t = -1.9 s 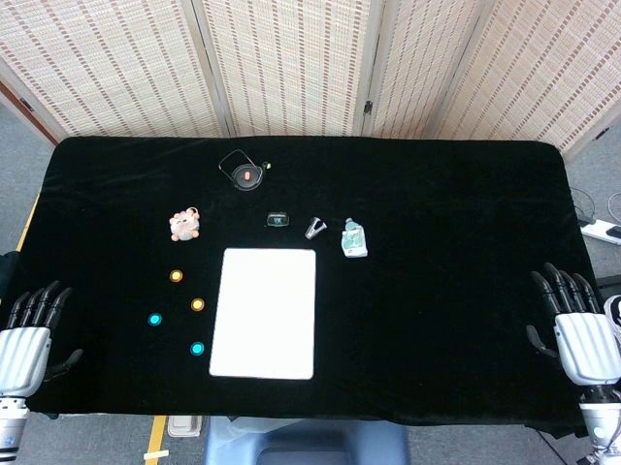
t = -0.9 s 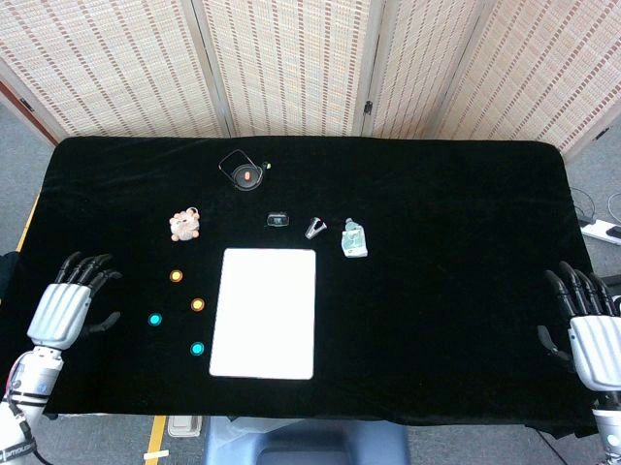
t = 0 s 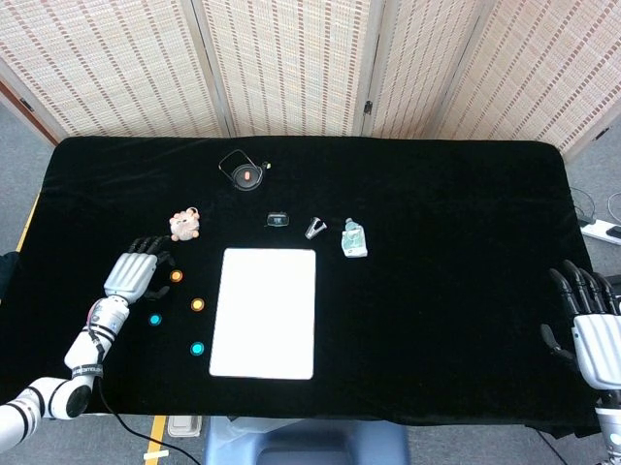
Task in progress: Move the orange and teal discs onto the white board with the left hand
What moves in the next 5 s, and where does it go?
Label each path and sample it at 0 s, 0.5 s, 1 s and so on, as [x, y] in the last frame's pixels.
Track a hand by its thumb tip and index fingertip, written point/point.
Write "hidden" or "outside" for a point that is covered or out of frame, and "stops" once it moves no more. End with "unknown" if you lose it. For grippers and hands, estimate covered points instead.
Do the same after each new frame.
orange disc: [176, 276] [176, 276] [176, 276] [177, 275] [190, 273] [230, 277] [243, 284] stops
left robot hand: [168, 288]/[174, 264] [175, 285]/[179, 267] [177, 284]/[180, 268] [178, 282]/[180, 269] [191, 281]/[195, 267] [229, 285]/[236, 270] [233, 295]/[243, 275] [206, 307]/[214, 293] [200, 313]/[209, 295] [197, 313]/[204, 297] [196, 312]/[202, 297]
right robot hand: [543, 325]/[551, 269] [544, 325]/[552, 270] [547, 326]/[555, 271] [547, 327]/[555, 271] [549, 328]/[558, 272] [554, 330]/[563, 273] [555, 330]/[566, 274] [549, 327]/[557, 272] stops

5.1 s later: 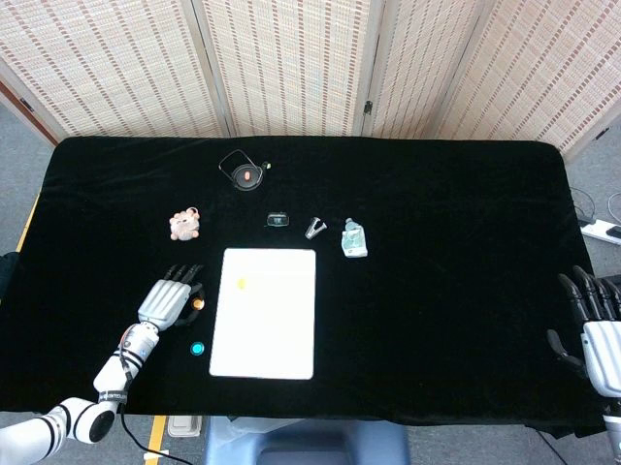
orange disc: [198, 304] [220, 290] [253, 283] [262, 284] [268, 284] stops
teal disc: hidden hidden [155, 319] [155, 319] [155, 319] hidden [155, 319] [155, 319] [155, 319] [160, 318] [190, 309]
left robot hand: [196, 312]/[202, 297] [219, 298]/[227, 284] [253, 291]/[261, 278] [261, 291]/[268, 278] [247, 291]/[257, 269] [200, 296]/[208, 278] [166, 318]/[172, 301] [155, 327]/[160, 311] [154, 327]/[160, 312] [159, 325]/[164, 312] [190, 317]/[195, 303]

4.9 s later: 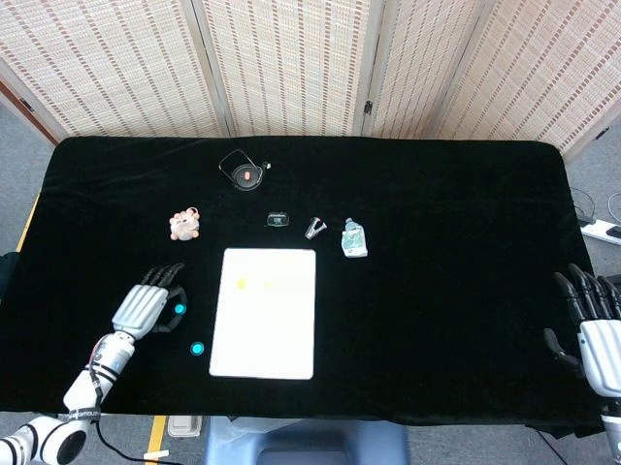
teal disc: [180, 309] [230, 310] [236, 314] [240, 317] [240, 317] [240, 317] [240, 317] [240, 317] [240, 317] [240, 317] hidden
teal disc: [197, 349] [197, 349] [197, 349] [197, 349] [197, 349] [197, 349] [197, 349] [198, 349] [203, 338] [227, 322] [258, 320]
left robot hand: [180, 317]/[184, 302] [229, 319]/[237, 304] [234, 323]/[246, 301] [224, 326]/[237, 302] [189, 339]/[199, 322] [184, 356]/[196, 337] [192, 357]/[203, 339] [195, 357]/[204, 341] [200, 346]/[209, 331] [225, 330]/[234, 317] [255, 328]/[265, 316]

